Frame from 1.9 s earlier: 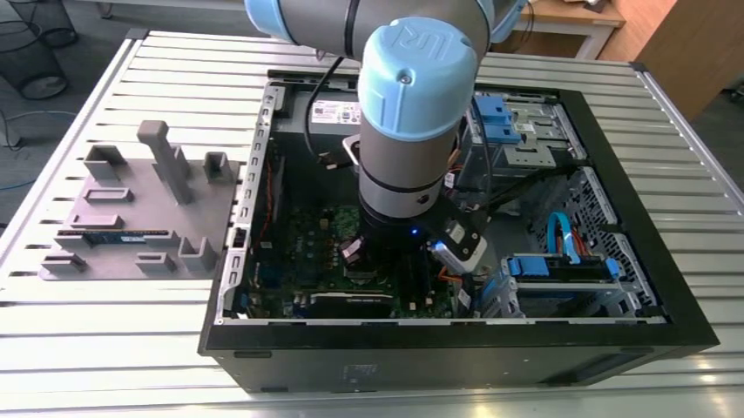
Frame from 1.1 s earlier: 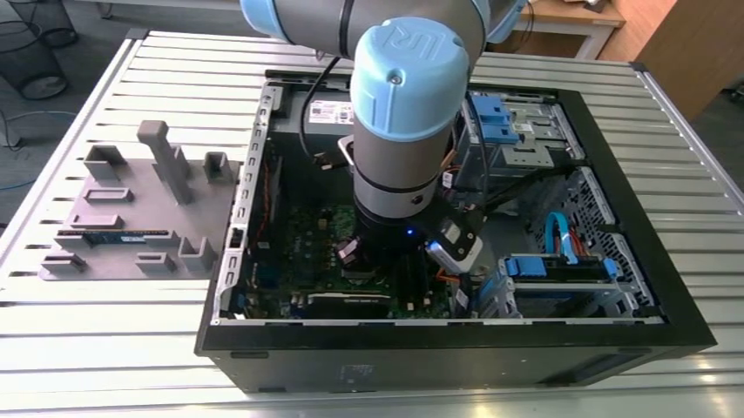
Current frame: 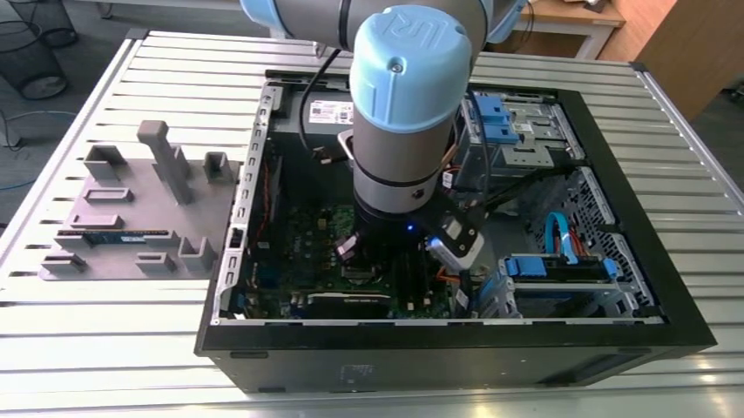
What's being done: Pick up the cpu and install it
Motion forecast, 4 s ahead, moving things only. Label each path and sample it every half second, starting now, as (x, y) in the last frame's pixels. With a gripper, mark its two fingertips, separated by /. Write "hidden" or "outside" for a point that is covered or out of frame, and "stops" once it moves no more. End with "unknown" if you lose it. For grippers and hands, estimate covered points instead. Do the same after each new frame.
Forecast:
gripper: (389, 270)/(388, 270) (389, 269)/(388, 270) (390, 264)/(389, 264) (389, 264)/(389, 264) (381, 264)/(380, 264) (381, 264)/(380, 264) (377, 264)/(376, 264) (372, 262)/(371, 262) (372, 256)/(372, 257)

